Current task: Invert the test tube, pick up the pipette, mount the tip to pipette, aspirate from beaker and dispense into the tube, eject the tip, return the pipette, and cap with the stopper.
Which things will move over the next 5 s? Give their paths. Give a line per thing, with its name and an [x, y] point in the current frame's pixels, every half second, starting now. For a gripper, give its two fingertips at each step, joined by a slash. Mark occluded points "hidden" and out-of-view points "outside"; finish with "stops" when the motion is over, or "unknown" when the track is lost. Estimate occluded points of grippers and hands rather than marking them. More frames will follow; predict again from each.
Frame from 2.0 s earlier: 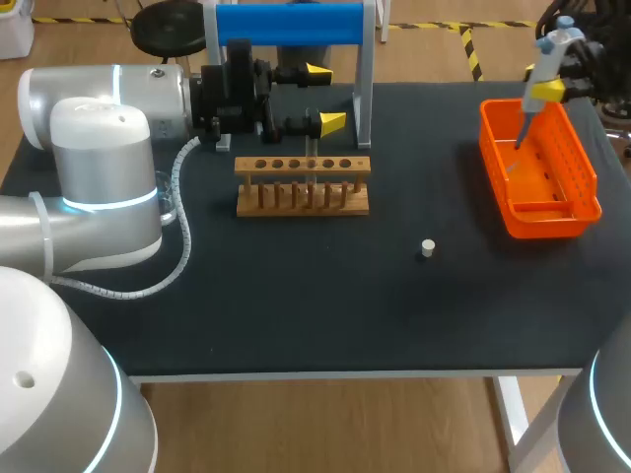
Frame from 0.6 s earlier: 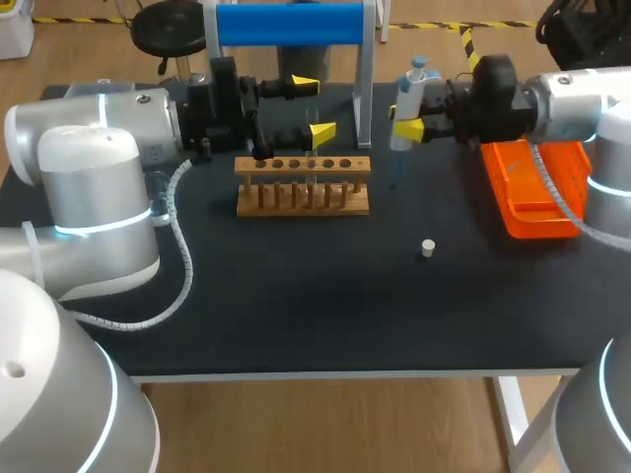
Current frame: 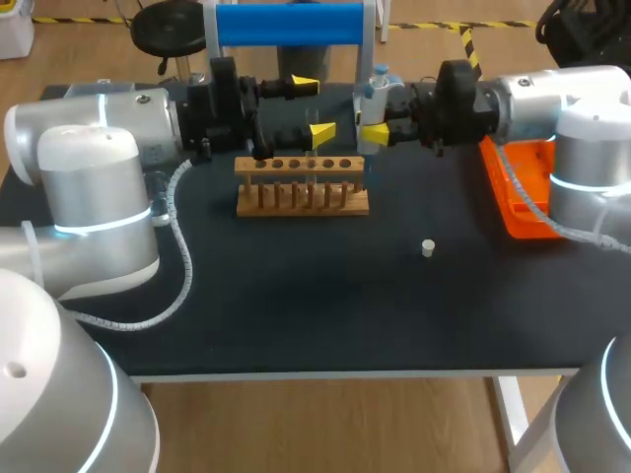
white and blue pipette: [374, 122] [345, 121] [327, 122] [320, 121] stops
robot's left gripper: [320, 87]/[335, 124] [320, 87]/[335, 124] [320, 87]/[335, 124] [320, 88]/[334, 123] [323, 97]/[329, 111] stops
robot's right gripper: [356, 131]/[352, 120] [328, 131]/[324, 120] [311, 134]/[307, 123] [304, 134]/[300, 123] [301, 134]/[297, 123] [301, 135]/[297, 124] [306, 141]/[295, 113] [340, 132]/[328, 94] [363, 101]/[361, 65] [346, 64]/[352, 31] [334, 60]/[344, 30]

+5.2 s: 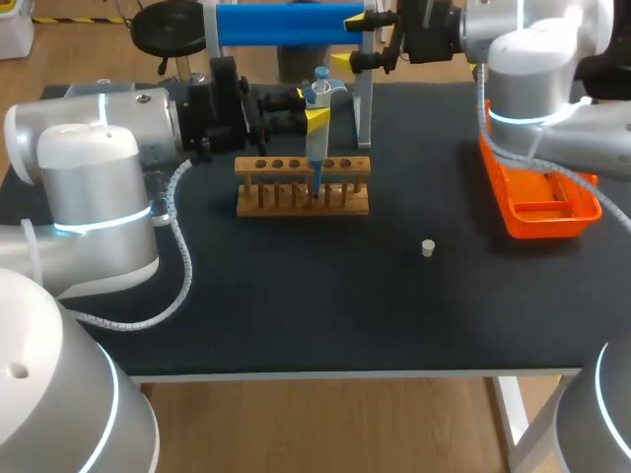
white and blue pipette: [318, 125] [318, 125] [318, 125] [318, 125] [316, 124] [295, 114] [251, 91] [233, 75] [231, 63] [232, 55] [236, 51]
robot's left gripper: [325, 100]/[330, 110] [325, 100]/[330, 110] [325, 100]/[330, 110] [325, 100]/[330, 110] [325, 100]/[330, 110] [303, 87]/[309, 97] [251, 65]/[258, 74] [233, 48]/[242, 56] [230, 36]/[240, 42] [231, 29]/[242, 34] [234, 21]/[246, 25]

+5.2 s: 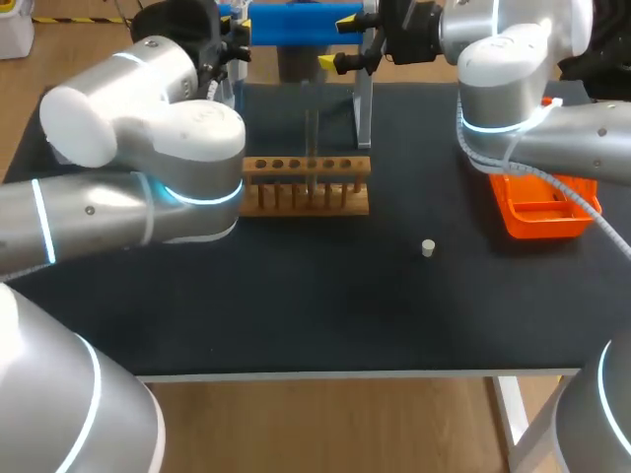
white and blue pipette: [238, 49] [237, 44] [235, 42] [235, 40] [235, 37] [236, 36] [238, 38] [239, 41] [239, 44] stops
robot's left gripper: [235, 20]/[247, 23] [233, 13]/[246, 16] [232, 13]/[245, 15] [231, 12]/[244, 14] [231, 11]/[244, 12] [232, 8]/[245, 9] [232, 10]/[245, 10] [232, 12]/[245, 12] [233, 16]/[246, 16] stops

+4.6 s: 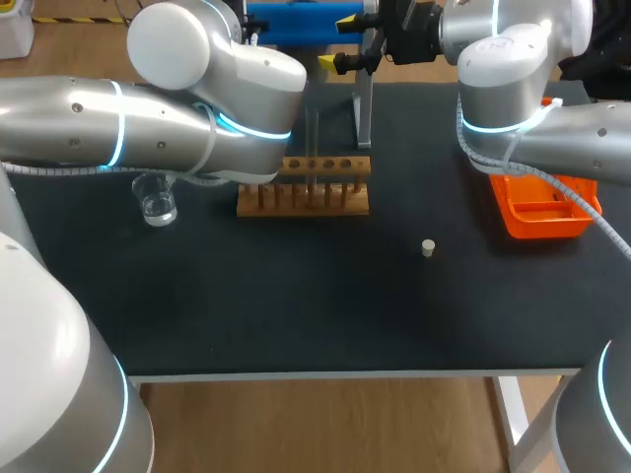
robot's left gripper: [234, 20]/[246, 20] [232, 21]/[249, 21] [218, 14]/[263, 13] outside outside outside/[274, 20] [257, 25]/[279, 60] [287, 55]/[295, 91] [297, 77]/[306, 114] [307, 94]/[314, 128] [314, 107]/[323, 140]

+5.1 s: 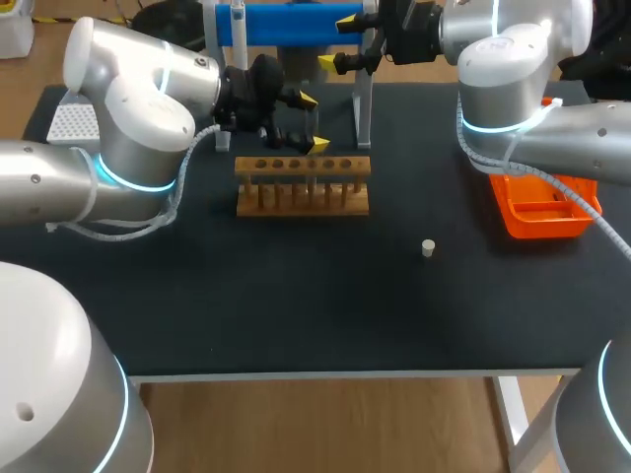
robot's left gripper: [316, 108]/[327, 142] [321, 116]/[332, 149] [324, 119]/[334, 152] [329, 122]/[337, 155] stops
robot's right gripper: [318, 60]/[333, 30] [318, 60]/[333, 30] [318, 60]/[333, 30] [318, 60]/[333, 30] [318, 60]/[333, 30] [318, 60]/[333, 29] [367, 93]/[384, 61] [422, 148]/[440, 115] [456, 210]/[473, 174] [454, 251]/[470, 215] [435, 265]/[452, 231]

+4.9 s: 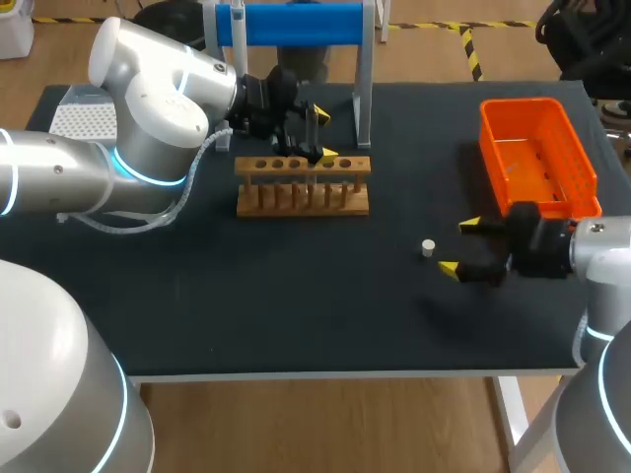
small white stopper: [428, 248] [428, 248] [428, 248] [428, 248] [428, 248] [428, 248] [428, 248] [428, 248] [427, 246] [418, 227] [409, 176]
robot's right gripper: [439, 265]/[456, 231] [425, 264]/[444, 231] [414, 259]/[433, 230] [413, 252]/[427, 234] [414, 250]/[425, 235] [415, 249]/[426, 235] [416, 249]/[426, 237] [418, 246]/[424, 239] [418, 246]/[423, 241] [408, 235]/[412, 229] [401, 179]/[404, 172]

